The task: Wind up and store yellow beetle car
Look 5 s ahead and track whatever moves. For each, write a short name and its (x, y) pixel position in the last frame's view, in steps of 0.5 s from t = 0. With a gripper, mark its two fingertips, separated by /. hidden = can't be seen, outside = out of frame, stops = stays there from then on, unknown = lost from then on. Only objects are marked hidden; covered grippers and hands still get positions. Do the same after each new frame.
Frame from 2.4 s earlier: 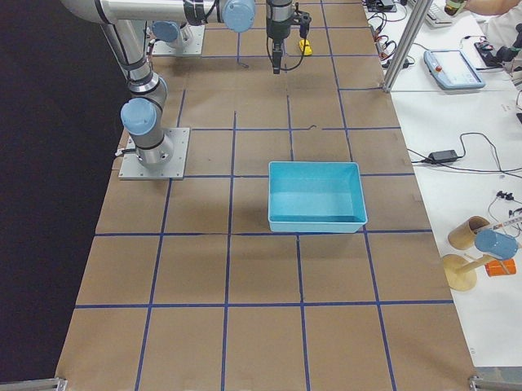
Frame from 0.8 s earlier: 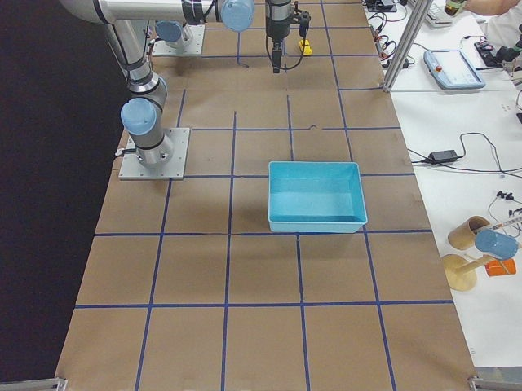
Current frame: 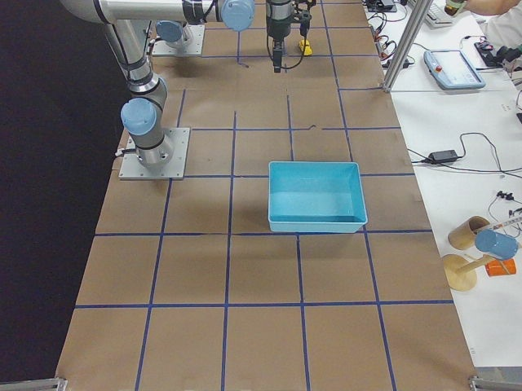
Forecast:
robot's left gripper: (307, 16)/(289, 18) (314, 33)/(298, 34) (313, 40)/(297, 41) (310, 44)/(296, 44) (307, 45)/(300, 45) stops

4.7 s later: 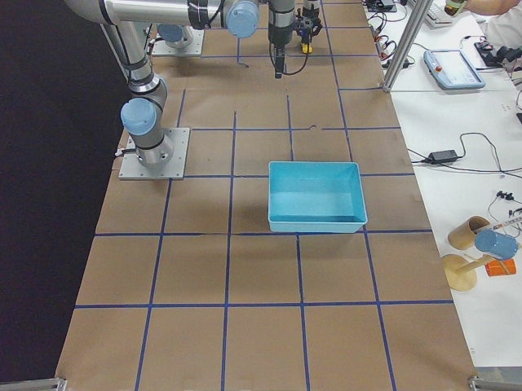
yellow beetle toy car: (307, 46) (306, 45) (306, 44) (306, 43) (306, 42) (307, 47) (311, 65) (316, 87) (318, 94) (318, 97) (319, 99)
robot's left gripper: (309, 43)/(302, 43) (309, 42)/(302, 42) (309, 42)/(302, 42) (309, 40)/(302, 39) (309, 39)/(302, 39) (314, 26)/(299, 28) outside outside outside stops
robot's right gripper: (278, 61)/(278, 78) (279, 61)/(279, 77) (279, 61)/(279, 77) (278, 61)/(279, 78) (278, 61)/(278, 77) (278, 61)/(278, 77) (278, 61)/(279, 78) (276, 62)/(280, 78) (272, 62)/(283, 77) (269, 64)/(288, 74) (272, 66)/(294, 73)

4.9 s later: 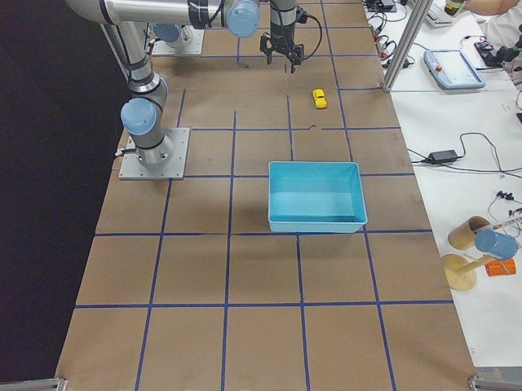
yellow beetle toy car: (319, 99) (319, 99) (319, 99) (319, 99) (319, 99) (319, 99) (319, 99) (322, 97) (329, 92) (337, 86) (334, 105)
robot's right gripper: (271, 64)/(292, 73) (278, 71)/(301, 78) (292, 82)/(314, 85) (304, 84)/(325, 84) (307, 88)/(326, 86) (307, 91)/(325, 91) (308, 95)/(327, 95) (314, 97)/(326, 97) (319, 91)/(328, 91) (332, 83)/(342, 87) (351, 93)/(358, 99)

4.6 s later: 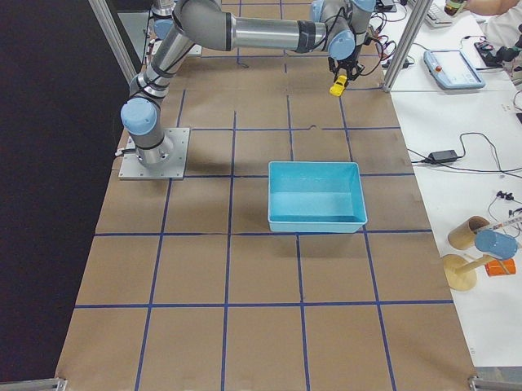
yellow beetle toy car: (338, 86) (333, 108) (327, 130) (322, 153) (316, 170) (311, 186) (308, 196) stops
robot's right gripper: (335, 83)/(345, 87) (351, 95)/(358, 102) (337, 114)/(340, 124) (322, 145)/(323, 155) (318, 172)/(318, 182) (311, 185)/(310, 195) (309, 194)/(309, 204) (311, 185)/(310, 206) (313, 149)/(315, 170) (306, 90)/(314, 108) (300, 64)/(301, 82)

